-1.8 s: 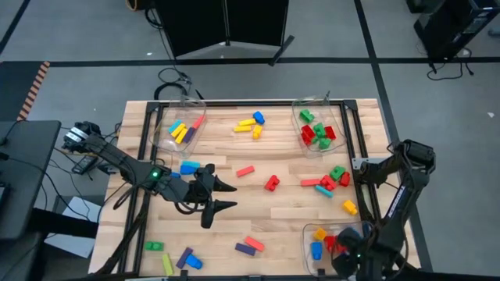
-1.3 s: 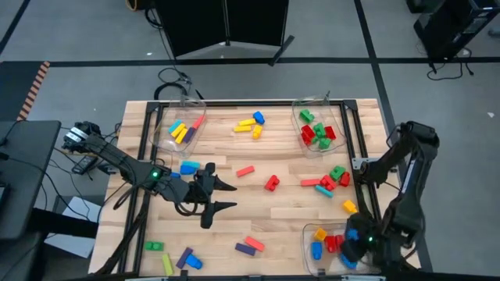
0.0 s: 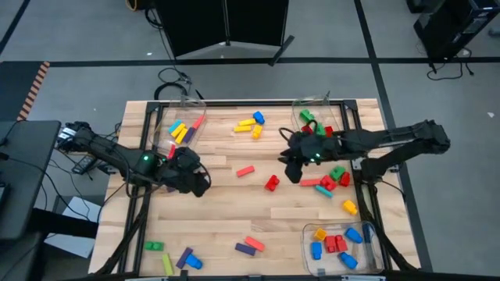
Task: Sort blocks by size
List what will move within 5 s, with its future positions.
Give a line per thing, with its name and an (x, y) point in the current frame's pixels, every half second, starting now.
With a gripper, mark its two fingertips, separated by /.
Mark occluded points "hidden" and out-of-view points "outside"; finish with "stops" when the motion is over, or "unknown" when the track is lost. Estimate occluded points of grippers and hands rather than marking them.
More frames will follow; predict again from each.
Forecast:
purple bar block: (174, 187) hidden hidden hidden hidden (202, 167) hidden hidden hidden hidden hidden
robot's left gripper: (201, 167)/(207, 173) (175, 171)/(182, 177) (170, 186)/(177, 192) (173, 189)/(179, 194) (180, 193)/(183, 195) (197, 180)/(200, 183) (186, 135)/(189, 138) (177, 132)/(182, 134) (177, 123)/(188, 129) stops
robot's right gripper: (278, 160)/(281, 155) (266, 167)/(268, 162) (259, 160)/(261, 156) (258, 159)/(260, 155) (258, 159)/(260, 154) (258, 159)/(260, 154) (256, 158)/(258, 153) (251, 153)/(253, 149) (247, 142)/(250, 135) (236, 120)/(244, 108) (238, 115)/(247, 107)

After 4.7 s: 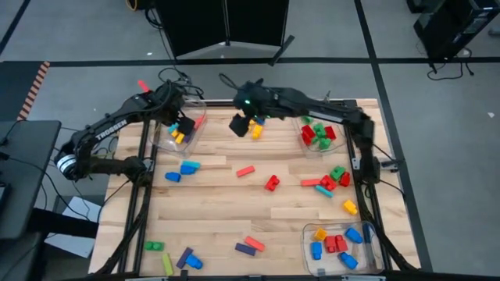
yellow chunky brick: (257, 132) (257, 132) (258, 132) (260, 133) (261, 133) hidden hidden hidden (352, 251) hidden (345, 234)
robot's left gripper: (177, 119)/(188, 125) (177, 119)/(187, 126) (179, 120)/(188, 127) (179, 120)/(188, 127) (178, 119)/(188, 127) (178, 120)/(188, 127) (189, 125)/(197, 134) (211, 141)/(218, 152) (222, 154)/(227, 166) (226, 153)/(230, 165) (227, 153)/(231, 165)
robot's right gripper: (234, 119)/(242, 108) (245, 118)/(253, 113) (249, 123)/(261, 121) (252, 132)/(265, 130) (257, 132)/(263, 130) (261, 137)/(266, 134) (264, 130)/(271, 126) (301, 184)/(307, 179) (338, 235)/(345, 231) (346, 245)/(355, 241) (345, 245)/(356, 239)

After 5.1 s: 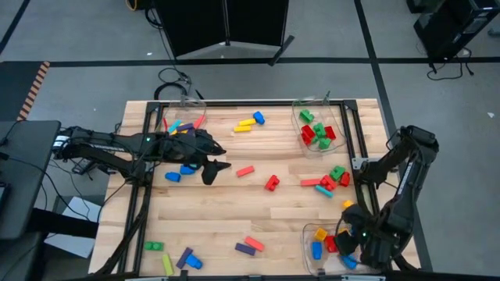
red chunky brick: (328, 183) (328, 183) hidden hidden hidden hidden hidden hidden (316, 116) (312, 120) (308, 124)
teal bar block: (323, 191) (323, 191) hidden hidden (313, 198) (310, 202) stops
robot's left gripper: (226, 152)/(231, 165) (226, 150)/(231, 162) (226, 150)/(231, 162) (226, 149)/(231, 161) (226, 149)/(231, 161) (225, 148)/(231, 160) (225, 145)/(231, 157) (224, 140)/(230, 152) stops
robot's right gripper: (343, 241)/(354, 235) (336, 197)/(345, 190) (325, 196)/(332, 190) (328, 190)/(335, 183) (322, 191)/(329, 185) (323, 191)/(329, 188) (319, 178)/(326, 173) (313, 131)/(321, 127) (309, 118)/(316, 116) (305, 124)/(316, 122) (308, 122)/(315, 120)

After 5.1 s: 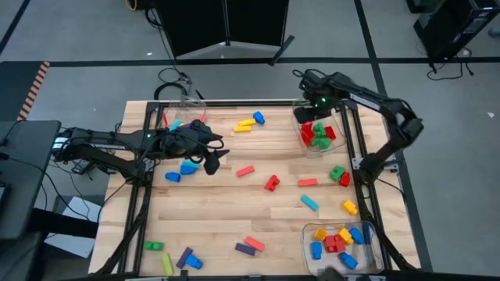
coral red bar block: (245, 171) (245, 171) (245, 171) (245, 171) (245, 171) (245, 170) (244, 164) (243, 157) hidden hidden hidden
robot's left gripper: (223, 138)/(229, 150) (224, 134)/(230, 148) (224, 135)/(230, 149) (232, 148)/(236, 161) (247, 158)/(249, 172) (245, 162)/(248, 174) (245, 167)/(246, 171) (245, 159)/(247, 163) (215, 125)/(218, 128) (183, 117)/(187, 119) (182, 121)/(189, 123)
robot's right gripper: (309, 122)/(315, 120) (302, 149)/(302, 149) (309, 187)/(309, 186) (309, 189)/(309, 189) (308, 188)/(308, 187) (306, 188)/(306, 187) (306, 187)/(306, 186) (306, 186)/(306, 186) (305, 187)/(306, 186) (305, 187)/(305, 186) (302, 183)/(302, 183)

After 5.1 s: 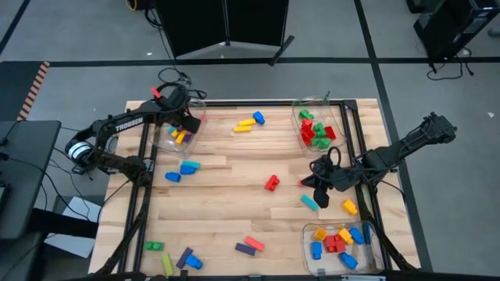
coral red bar block: (254, 244) (254, 244) (254, 244) (254, 244) (254, 244) (254, 244) (254, 244) (255, 244) (258, 243) (266, 220) (254, 181)
robot's left gripper: (182, 121)/(189, 123) (186, 116)/(192, 121) (218, 140)/(220, 148) (243, 187)/(241, 197) (257, 222)/(254, 231) (257, 236)/(254, 244) (254, 239)/(251, 247) (255, 238)/(252, 246) (256, 240)/(254, 245) (269, 225)/(269, 231) (257, 160)/(258, 165)

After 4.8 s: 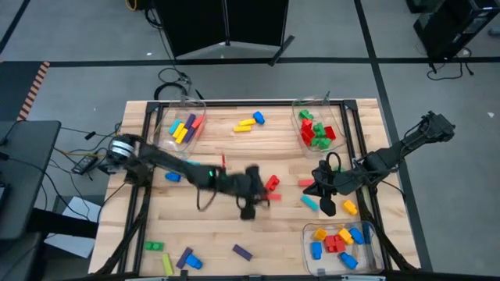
coral red bar block: (272, 197) (228, 157) (184, 118) hidden (183, 133) stops
robot's left gripper: (269, 192)/(269, 197) (223, 128)/(226, 131) (182, 122)/(186, 123) (181, 130)/(186, 132) (181, 125)/(186, 128) (182, 123)/(188, 126) (181, 120)/(190, 125) (181, 104)/(190, 112) (180, 101)/(189, 108) (178, 104)/(187, 112) (178, 104)/(187, 112)
robot's right gripper: (304, 193)/(304, 193) (302, 187)/(302, 187) (299, 177)/(299, 177) (296, 164)/(296, 164) (292, 161)/(293, 160) (291, 157)/(292, 156) (291, 157)/(292, 156) (286, 138)/(287, 137) (253, 102)/(254, 101) (238, 101)/(245, 96) (239, 100)/(253, 93)

